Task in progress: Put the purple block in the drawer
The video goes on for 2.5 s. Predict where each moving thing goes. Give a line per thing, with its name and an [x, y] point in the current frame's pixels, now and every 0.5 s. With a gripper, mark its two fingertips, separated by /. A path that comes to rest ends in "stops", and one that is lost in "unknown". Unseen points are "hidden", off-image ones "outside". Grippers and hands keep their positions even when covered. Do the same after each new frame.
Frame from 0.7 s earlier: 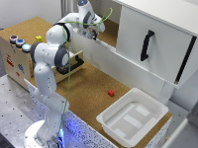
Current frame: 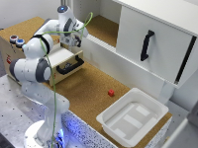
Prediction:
gripper: [80, 37]/[76, 35] [67, 40]/[62, 40] [60, 48]/[56, 49] [56, 53]/[52, 54] [56, 54]/[52, 55] [58, 53]/[54, 55]

